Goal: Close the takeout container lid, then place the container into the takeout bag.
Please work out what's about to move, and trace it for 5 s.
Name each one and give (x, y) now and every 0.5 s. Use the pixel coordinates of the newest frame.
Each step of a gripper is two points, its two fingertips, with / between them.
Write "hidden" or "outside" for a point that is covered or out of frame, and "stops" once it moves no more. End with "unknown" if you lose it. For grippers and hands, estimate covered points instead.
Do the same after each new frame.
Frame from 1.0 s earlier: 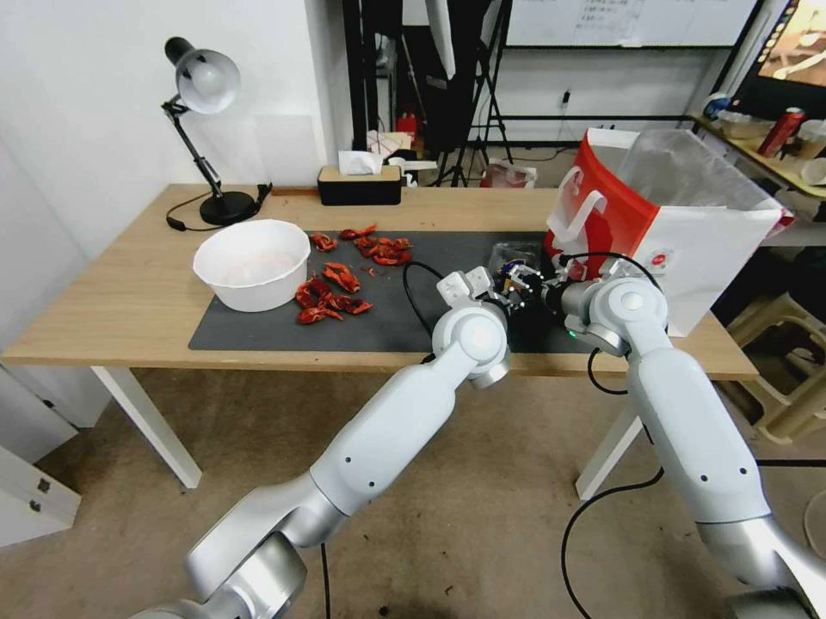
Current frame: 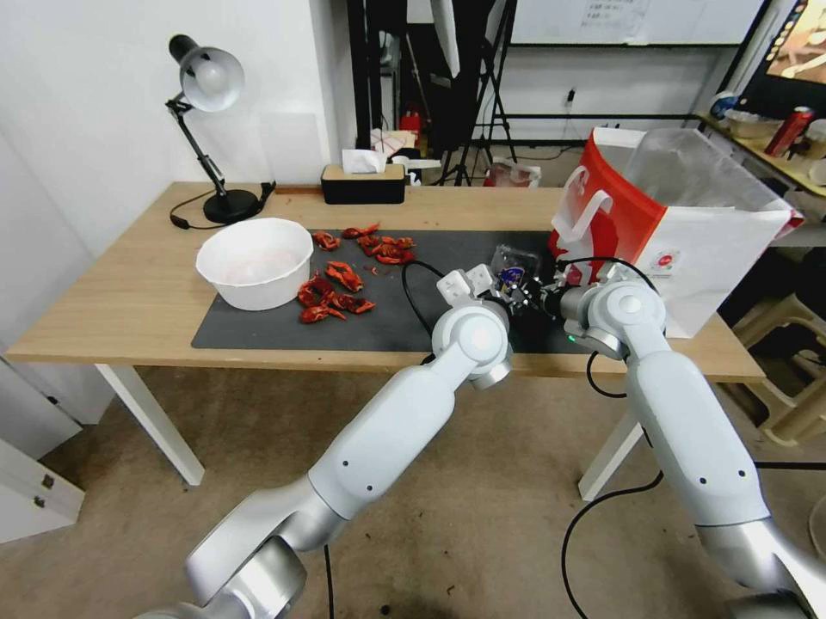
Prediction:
clear plastic takeout container: (512, 279) (513, 281) (513, 283) (509, 274) (515, 235) (569, 154) (647, 75) (723, 70) (696, 116) hidden hidden
robot's left gripper: (516, 294)/(516, 293) (484, 291)/(484, 291) (456, 294)/(456, 294) (420, 306)/(432, 298) (357, 330)/(397, 314) (329, 348)/(380, 334) (328, 359)/(379, 345) (321, 361)/(373, 347) (309, 359)/(362, 345) (300, 363)/(355, 351) (273, 368)/(330, 358)
robot's right gripper: (515, 296)/(514, 295) (522, 296)/(522, 296) (521, 298)/(520, 298) (517, 286)/(517, 286) (519, 250)/(519, 250) (566, 175)/(565, 175) (659, 98)/(658, 98) (733, 91)/(733, 90) (734, 120)/(711, 118) (725, 122)/(663, 114) (612, 198)/(555, 200)

